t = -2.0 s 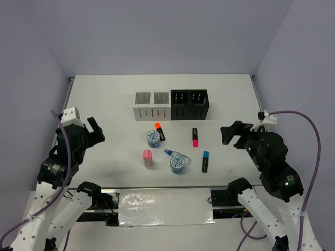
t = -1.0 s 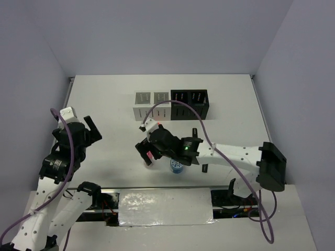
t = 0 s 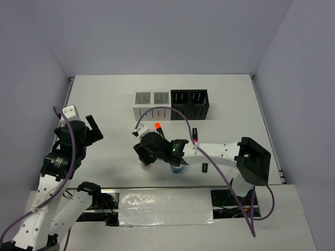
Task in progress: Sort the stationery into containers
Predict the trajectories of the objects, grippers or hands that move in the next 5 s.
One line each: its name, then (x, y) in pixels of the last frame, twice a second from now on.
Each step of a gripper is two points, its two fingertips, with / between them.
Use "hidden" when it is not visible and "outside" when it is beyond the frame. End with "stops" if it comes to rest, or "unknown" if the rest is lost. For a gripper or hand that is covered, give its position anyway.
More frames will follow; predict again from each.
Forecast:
pink-capped clear tube: (146, 159) (175, 100) (190, 97) (202, 96) (200, 99) stops
round blue jar: (177, 164) (177, 164) (177, 164) (177, 164) (177, 164) (177, 164) (177, 164) hidden hidden hidden (135, 91)
clear bottle with blue cap: hidden (177, 156) (177, 156) (177, 156) (177, 156) (177, 156) (177, 156) hidden hidden (180, 151) (182, 146)
robot's left gripper: (77, 136)/(97, 128) (77, 136)/(97, 128) (77, 136)/(97, 128) (78, 135)/(98, 127) (79, 135)/(99, 128) (89, 133)/(108, 128) (157, 151)/(175, 159) (170, 156)/(187, 165) (170, 158)/(184, 165) (167, 142)/(182, 147) (123, 85)/(138, 80)
robot's right gripper: (140, 158)/(147, 151) (174, 94)/(183, 93) (202, 88)/(211, 89) (200, 86)/(209, 87) (195, 90)/(210, 91) (187, 104)/(206, 102) (203, 115)/(222, 114) (203, 122)/(222, 121) (204, 123)/(222, 121) (205, 123)/(224, 121) (200, 121)/(219, 119)

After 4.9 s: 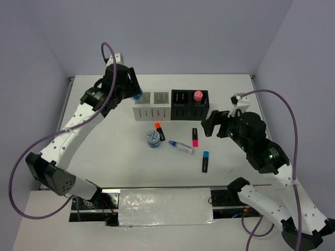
round blue jar: (135, 92) (136, 89) (140, 94) (141, 96) (143, 100) stops
round blue jar: (153, 139) (153, 139) (153, 139) (153, 139) (153, 139) (153, 139) (153, 139) (154, 139) (150, 131) (139, 91) (141, 93)
robot's left gripper: (124, 90)/(140, 86) (127, 88)/(140, 84) (132, 92)/(145, 89) (133, 94)/(146, 91) (133, 94)/(149, 91) (150, 122)/(168, 126) (145, 133)/(163, 137) (144, 133)/(161, 137) (144, 135)/(158, 138) (127, 87)/(142, 85) (132, 91)/(146, 89)
robot's right gripper: (201, 121)/(220, 119) (201, 122)/(219, 119) (200, 124)/(219, 120) (200, 124)/(218, 121) (200, 125)/(218, 121) (198, 128)/(215, 124) (197, 130)/(214, 125) (196, 131)/(213, 127) stops

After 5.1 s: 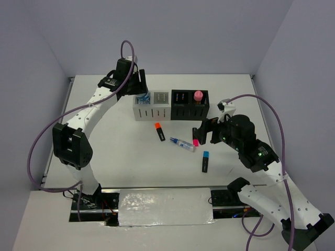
clear bottle with blue cap: (183, 144) (183, 144) (183, 144) (183, 144) (183, 144) (182, 144) (172, 132) (165, 135) (164, 137) (163, 122) (160, 97)
robot's left gripper: (133, 90)/(147, 89) (133, 95)/(147, 94) (132, 92)/(149, 90) (118, 96)/(137, 93) (104, 129)/(124, 128) (108, 132)/(127, 132) (127, 130)/(141, 130) (161, 123)/(167, 128) (165, 124)/(167, 125) (163, 110)/(166, 112) (157, 85)/(163, 85)
robot's right gripper: (194, 131)/(211, 126) (194, 131)/(210, 126) (193, 132)/(209, 127) (188, 135)/(204, 129) (185, 148)/(197, 142) (184, 149)/(189, 145) (172, 140)/(177, 137) (164, 143)/(167, 139) (164, 145)/(166, 141) (166, 140)/(176, 132) (186, 131)/(201, 127)

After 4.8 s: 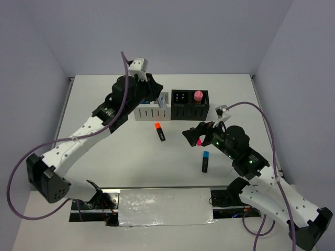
orange-capped black highlighter: (160, 132) (160, 132) (160, 132) (160, 132) (160, 132) (159, 132) (157, 133) (158, 138) (157, 141) (156, 141) (162, 123)
robot's left gripper: (157, 85)/(162, 86) (158, 86)/(163, 86) (156, 79)/(161, 80) (152, 81)/(169, 83) (133, 77)/(152, 74) (92, 120)/(113, 114) (88, 128)/(109, 123) (96, 129)/(116, 125) (131, 138)/(145, 133) (147, 131)/(157, 127) (157, 125)/(160, 125)
robot's right gripper: (183, 131)/(197, 127) (185, 135)/(200, 130) (183, 137)/(198, 131) (183, 137)/(198, 131) (176, 144)/(192, 140) (156, 136)/(169, 132) (158, 138)/(164, 135) (160, 144)/(164, 142) (159, 148)/(163, 146) (157, 146)/(161, 144) (153, 149)/(167, 139)

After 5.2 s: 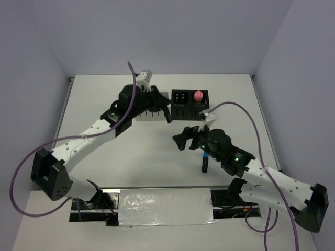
orange-capped black highlighter: (166, 112) (184, 90) (182, 100) (179, 102) (178, 102) (178, 102) (178, 102) (178, 102) (178, 102) (178, 102) hidden
blue-capped black highlighter: (205, 162) (205, 162) (205, 162) (205, 162) (203, 161) (197, 158) (187, 158) (174, 156) (169, 148) (176, 116) hidden
robot's left gripper: (167, 100)/(170, 100) (188, 79)/(191, 80) (180, 84)/(191, 89) (164, 75)/(183, 77) (140, 101)/(159, 103) (141, 113)/(159, 116) (143, 126)/(159, 130) (161, 133)/(173, 133) (170, 136)/(173, 136) (178, 105)/(182, 106) (188, 79)/(192, 80)
robot's right gripper: (173, 136)/(188, 131) (191, 136)/(208, 133) (192, 138)/(209, 134) (193, 145)/(211, 146) (196, 159)/(212, 162) (199, 164)/(205, 165) (188, 167)/(193, 167) (171, 160)/(175, 158) (166, 151)/(171, 149) (182, 141)/(199, 138) (196, 142)/(213, 140)

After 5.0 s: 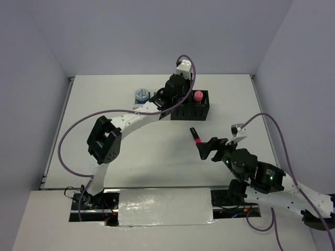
pink-capped black highlighter: (196, 136) (196, 136) (196, 136) (196, 136) (194, 136) (187, 141) (179, 139) (177, 140) (183, 104) (180, 88) hidden
robot's left gripper: (188, 79)/(192, 80) (177, 78)/(187, 80) (159, 82)/(177, 82) (120, 109)/(140, 109) (113, 119)/(133, 121) (126, 121)/(143, 123) (164, 130)/(178, 131) (177, 128)/(179, 128) (185, 90)/(187, 91) (181, 78)/(184, 79) (171, 89)/(188, 94)
robot's right gripper: (196, 142)/(213, 140) (194, 142)/(212, 139) (192, 135)/(210, 135) (187, 139)/(201, 137) (191, 142)/(199, 141) (187, 148)/(191, 147) (176, 146)/(180, 143) (177, 147)/(181, 144) (190, 138)/(207, 134) (203, 138)/(219, 134) (203, 139)/(219, 135)

